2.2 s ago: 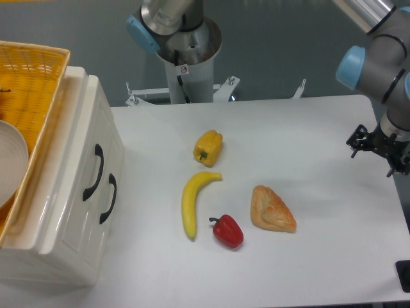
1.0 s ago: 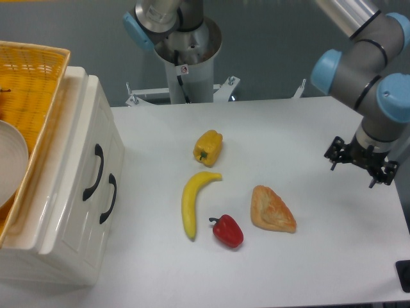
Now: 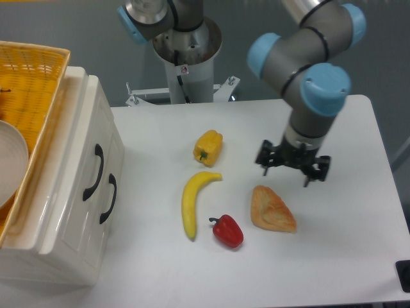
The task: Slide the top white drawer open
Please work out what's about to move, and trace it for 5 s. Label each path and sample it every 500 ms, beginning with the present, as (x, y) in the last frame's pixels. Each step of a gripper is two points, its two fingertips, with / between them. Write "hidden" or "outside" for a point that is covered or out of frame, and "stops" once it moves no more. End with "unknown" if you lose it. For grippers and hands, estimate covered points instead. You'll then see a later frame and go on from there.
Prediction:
gripper: (303, 182)/(266, 172) (252, 178)/(214, 168) (204, 178)/(166, 169) (175, 180)/(137, 171) (145, 178)/(106, 167) (139, 178)/(100, 167) (138, 179)/(100, 168) (134, 179)/(95, 168) (133, 182)/(95, 172) stops

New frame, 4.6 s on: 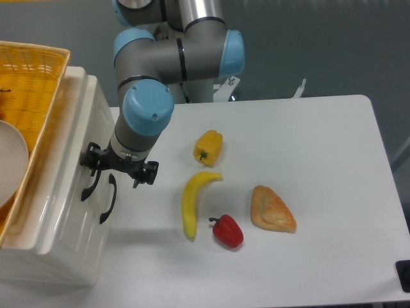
white drawer with black handle: (33, 170) (33, 170) (31, 169) (35, 169) (38, 169) (43, 170) (47, 171) (56, 171) (62, 172) (71, 173) (78, 174)
gripper: (133, 183)/(95, 172) (135, 183)/(97, 172) (133, 182)/(95, 171) (138, 183)/(100, 171) (140, 183)/(102, 171) (145, 183)/(108, 172) (151, 184)/(114, 173) (160, 184)/(123, 174) (166, 185)/(128, 175) (175, 184)/(138, 175) (183, 185)/(145, 176)

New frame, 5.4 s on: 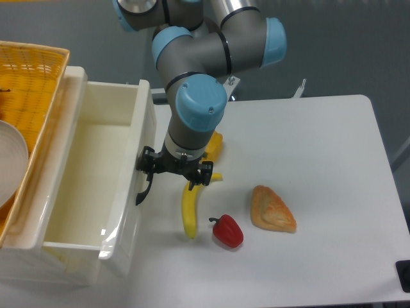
white drawer with black handle: (83, 175) (93, 175) (101, 175) (105, 176) stops
gripper: (189, 186)/(151, 177) (199, 185)/(162, 177) (207, 184)/(169, 176) (212, 185)/(174, 178) (214, 187)/(176, 179) (213, 188)/(175, 180) (211, 189)/(174, 181) (212, 189)/(174, 181) (230, 193)/(191, 186) (259, 196)/(220, 187) (298, 197)/(262, 183)

